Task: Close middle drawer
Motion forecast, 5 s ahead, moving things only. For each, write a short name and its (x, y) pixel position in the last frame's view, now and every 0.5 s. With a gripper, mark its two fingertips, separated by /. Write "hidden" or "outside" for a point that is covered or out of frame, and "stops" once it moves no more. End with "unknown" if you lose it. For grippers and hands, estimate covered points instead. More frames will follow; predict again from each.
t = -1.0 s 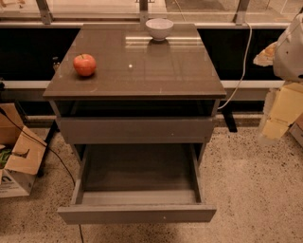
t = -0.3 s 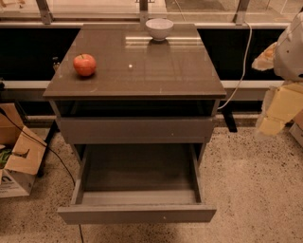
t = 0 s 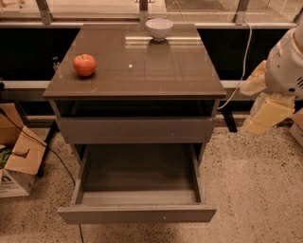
robot gripper: (241, 91)/(244, 133) (225, 118)/(227, 138) (215, 136)/(217, 148) (209, 149)/(210, 160) (203, 161)/(204, 172) (203, 183)/(203, 193) (196, 203)/(196, 210) (190, 213)/(191, 220) (187, 218)/(188, 225) (184, 219)/(186, 226) (177, 220)/(178, 226)

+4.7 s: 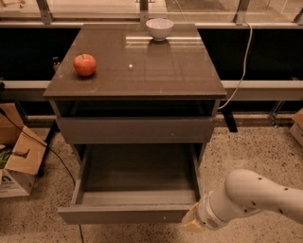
gray drawer: (138, 183) (138, 183) (138, 183) (138, 183) (138, 178) (138, 171) (138, 166) (138, 162) (139, 154) (139, 149) (139, 147)
robot gripper: (183, 220)/(184, 227) (175, 219)/(176, 225) (169, 218)/(170, 223) (166, 217)/(167, 222) (159, 211)/(160, 216) (153, 203)/(154, 207) (151, 194)/(152, 198) (149, 184)/(150, 188) (147, 172)/(147, 176) (145, 163)/(146, 167) (145, 162)/(145, 165)

